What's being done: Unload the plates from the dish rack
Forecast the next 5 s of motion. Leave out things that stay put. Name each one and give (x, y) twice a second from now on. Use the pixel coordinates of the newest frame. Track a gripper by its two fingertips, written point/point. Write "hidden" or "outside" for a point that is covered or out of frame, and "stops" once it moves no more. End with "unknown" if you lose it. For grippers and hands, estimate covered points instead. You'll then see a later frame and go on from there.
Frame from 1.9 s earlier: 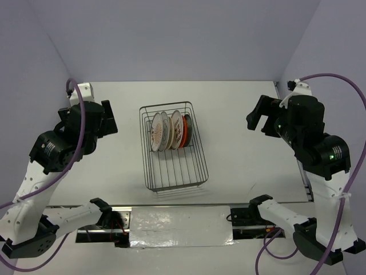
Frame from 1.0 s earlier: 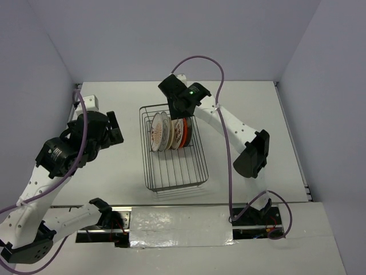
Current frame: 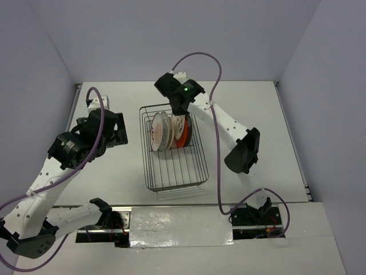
white plate with red characters: (178, 121) (240, 105) (236, 116) (235, 117) (235, 117) (235, 117) (235, 117) (235, 117) (235, 117) (235, 117) hidden
white plate with dark rings: (164, 131) (164, 131) (164, 131) (164, 131) (164, 131) (164, 131) (164, 130) (177, 103) (218, 107) (238, 115) (235, 117)
robot's left gripper: (98, 137)/(122, 134) (105, 135)/(128, 132) (117, 135)/(139, 135) (107, 139)/(130, 135) (104, 140)/(127, 136) (104, 140)/(127, 138) (106, 139)/(129, 137) (108, 136)/(131, 135) (116, 133)/(138, 133) (118, 137)/(140, 138) (107, 141)/(129, 136)
robot's right gripper: (185, 111)/(185, 111) (254, 103)/(254, 103) (244, 117)/(248, 123) (200, 100)/(215, 104) (163, 125)/(171, 123) (167, 129)/(170, 128) (169, 122)/(169, 122) (189, 101)/(189, 101) (258, 119)/(258, 119) (247, 120)/(253, 128) (205, 95)/(224, 102)

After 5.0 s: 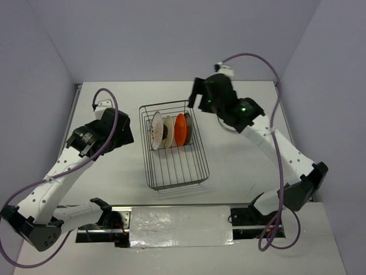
white plate with orange sunburst: (156, 131) (156, 131) (157, 131) (194, 91) (212, 100) (229, 112) (235, 116) stops
robot's left gripper: (104, 142)/(126, 136) (94, 142)/(117, 136) (94, 144)/(117, 139) (98, 140)/(120, 136) (116, 138)/(137, 137) (114, 140)/(135, 139) (111, 142)/(133, 139) (110, 144)/(132, 142) (109, 146)/(131, 144) stops
robot's right gripper: (191, 99)/(211, 103) (155, 128)/(167, 125) (163, 126)/(163, 126) (200, 95)/(200, 95) (250, 123)/(250, 123) (239, 114)/(250, 124) (195, 112)/(206, 112) (188, 123)/(195, 122) (187, 119)/(197, 118) (193, 117)/(200, 116) (191, 120)/(198, 119)

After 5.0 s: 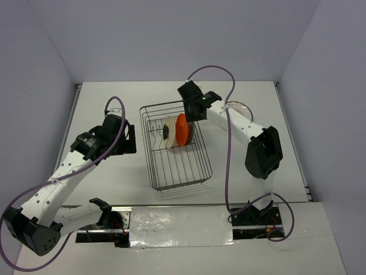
blue-green patterned plate: (189, 128) (203, 138) (217, 148) (230, 157) (230, 157) (230, 157) (230, 157) (230, 157) (228, 155) hidden hidden
orange plate: (182, 130) (182, 130) (182, 130) (182, 130) (182, 130) (182, 130) (185, 116) (230, 131) (231, 151) (229, 154) (228, 155)
robot's left gripper: (111, 148)/(132, 147) (111, 147)/(133, 146) (114, 145)/(135, 144) (116, 144)/(137, 143) (116, 144)/(137, 143) (112, 146)/(134, 145) (111, 147)/(133, 146) (114, 146)/(135, 145) (117, 145)/(138, 144) (117, 145)/(138, 144) (114, 145)/(135, 144)
robot's right gripper: (191, 119)/(198, 118) (198, 119)/(198, 119) (250, 127)/(251, 127) (238, 153)/(251, 161) (188, 116)/(200, 115) (187, 127)/(190, 126) (194, 115)/(194, 115) (250, 132)/(250, 132) (239, 152)/(245, 156) (222, 132)/(241, 135) (167, 121)/(179, 118)

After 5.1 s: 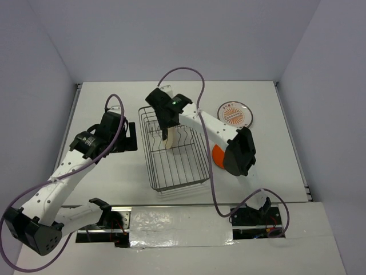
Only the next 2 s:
cream plate with dark patch: (168, 133) (176, 131) (226, 114) (226, 138) (226, 155)
robot's right gripper: (168, 125)/(179, 122) (178, 129)/(178, 129) (243, 118)/(243, 118) (239, 157)/(240, 157) (235, 148)/(253, 156)

